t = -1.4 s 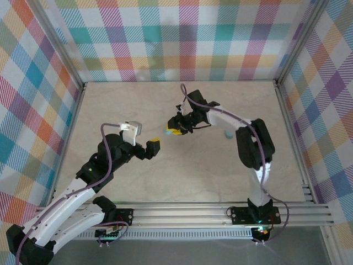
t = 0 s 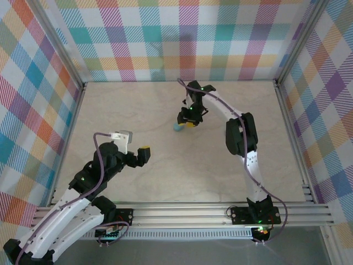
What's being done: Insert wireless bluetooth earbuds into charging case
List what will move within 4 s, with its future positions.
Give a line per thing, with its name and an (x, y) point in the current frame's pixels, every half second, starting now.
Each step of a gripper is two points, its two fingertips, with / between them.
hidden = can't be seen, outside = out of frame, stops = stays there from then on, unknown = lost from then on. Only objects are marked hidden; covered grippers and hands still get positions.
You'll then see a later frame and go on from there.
robot's left gripper: (127, 141)/(146, 148) (129, 132)/(149, 136) (124, 119)/(144, 123) (116, 128)/(135, 130) (116, 128)/(135, 130) (114, 132)/(133, 133) stops
robot's right gripper: (181, 124)/(188, 124) (198, 111)/(209, 110) (220, 114)/(242, 113) (241, 125)/(262, 128) (238, 125)/(258, 126) (239, 121)/(259, 123) (239, 128)/(258, 130) stops

